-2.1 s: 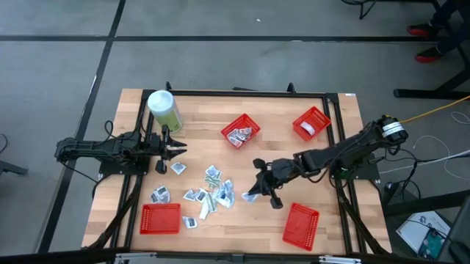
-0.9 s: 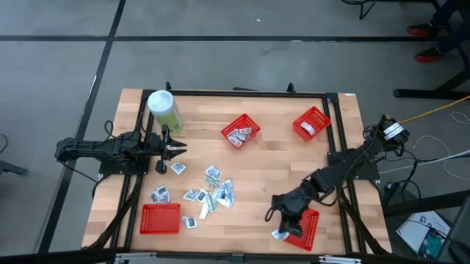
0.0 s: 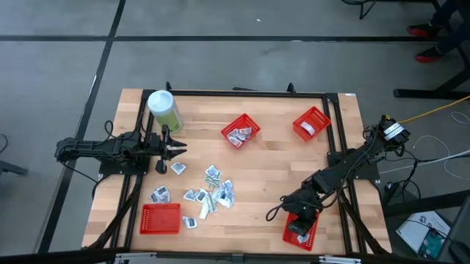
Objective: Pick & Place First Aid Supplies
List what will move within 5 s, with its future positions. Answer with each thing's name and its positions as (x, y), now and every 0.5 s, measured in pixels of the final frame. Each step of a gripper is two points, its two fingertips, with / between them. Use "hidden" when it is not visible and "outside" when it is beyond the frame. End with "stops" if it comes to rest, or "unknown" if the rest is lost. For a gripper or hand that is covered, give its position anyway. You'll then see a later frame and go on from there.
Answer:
blue and white wipe packet: (303, 237) hidden hidden (295, 213) stops
red plastic basket: (311, 123) (311, 123) (311, 123) (311, 123) (311, 123) (311, 123) (311, 123) (311, 120) (311, 120) (309, 122) (305, 132)
robot's right gripper: (302, 236)/(302, 236) (305, 228)/(307, 226) (296, 218)/(298, 214) (281, 196)/(282, 191) (297, 149)/(300, 144) (300, 138)/(304, 134) (300, 138)/(304, 134) (301, 137)/(305, 134) (301, 139)/(305, 135) (295, 142)/(299, 139) (286, 145)/(289, 142)

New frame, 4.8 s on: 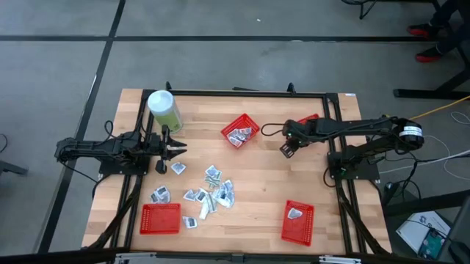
red plastic basket: (307, 128) (301, 137) (292, 144) stops
robot's right gripper: (288, 143)/(292, 140) (278, 150)/(281, 147) (263, 161)/(265, 158) (253, 175)/(253, 170) (233, 188)/(233, 182) (226, 202)/(226, 196) (228, 201)/(228, 195) (227, 200)/(227, 195) (229, 198)/(229, 197) (238, 196)/(238, 196) (256, 207)/(256, 207)

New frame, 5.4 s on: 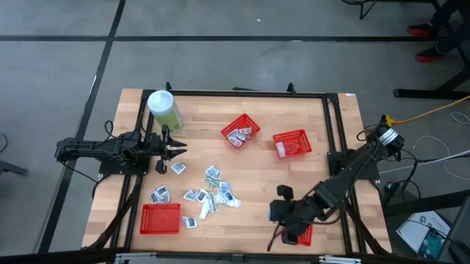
blue and white wipe packet: (274, 215) (289, 221) hidden hidden (291, 227) stops
robot's right gripper: (270, 218)/(270, 218) (285, 221)/(285, 220) (299, 223)/(300, 221) (302, 220)/(302, 219) (300, 224)/(302, 218) (282, 215)/(282, 208) (290, 207)/(286, 200) (305, 188)/(301, 181) (310, 174)/(306, 168) (310, 173)/(307, 166) (300, 167)/(299, 160)

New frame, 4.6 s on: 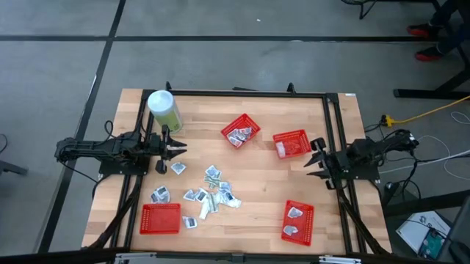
robot's left gripper: (187, 146)/(187, 151) (187, 146)/(187, 151) (187, 146)/(187, 151) (187, 146)/(187, 151) (187, 146)/(187, 151) (187, 146)/(187, 151) (186, 144)/(186, 148) (185, 138)/(186, 142) (192, 139)/(193, 143) (194, 139)/(194, 144) (185, 147)/(186, 150)
robot's right gripper: (307, 173)/(305, 166) (299, 168)/(298, 161) (296, 161)/(295, 155) stops

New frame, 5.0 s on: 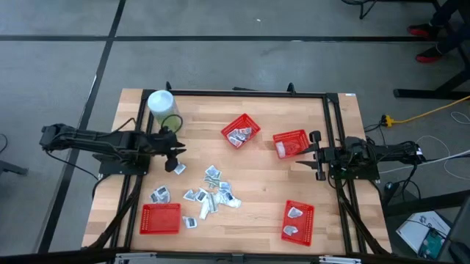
blue and white wipe packet: hidden hidden hidden hidden hidden hidden (216, 153) (238, 152) (260, 150) (279, 148) (282, 148)
robot's left gripper: (185, 147)/(186, 150) (178, 148)/(180, 151) (176, 147)/(178, 151) (176, 152)/(177, 153) (181, 156)/(181, 156) (203, 161)/(203, 161) (218, 159)/(218, 159) (244, 158)/(244, 158) (271, 155)/(271, 155) (283, 156)/(283, 156) (285, 152)/(285, 152)

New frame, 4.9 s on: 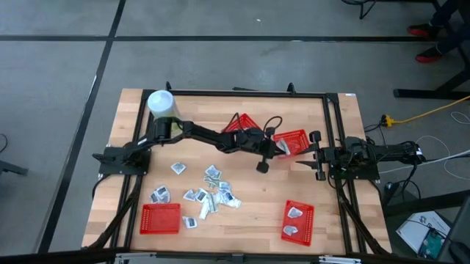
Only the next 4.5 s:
blue and white wipe packet: (283, 147) (281, 149) (281, 150) (282, 150) (282, 151) (281, 151) (277, 152) (270, 153) hidden hidden
red plastic basket: (292, 144) (292, 144) (292, 144) (292, 144) (292, 144) (291, 144) (286, 144) (275, 146) (264, 156) (261, 165)
robot's left gripper: (285, 153)/(285, 153) (284, 144)/(284, 148) (279, 142)/(279, 146) (283, 144)/(282, 148) (284, 142)/(283, 146) (284, 143)/(283, 147) (279, 145)/(278, 149) (270, 151)/(269, 154) (262, 166)/(261, 169) (268, 171)/(266, 174)

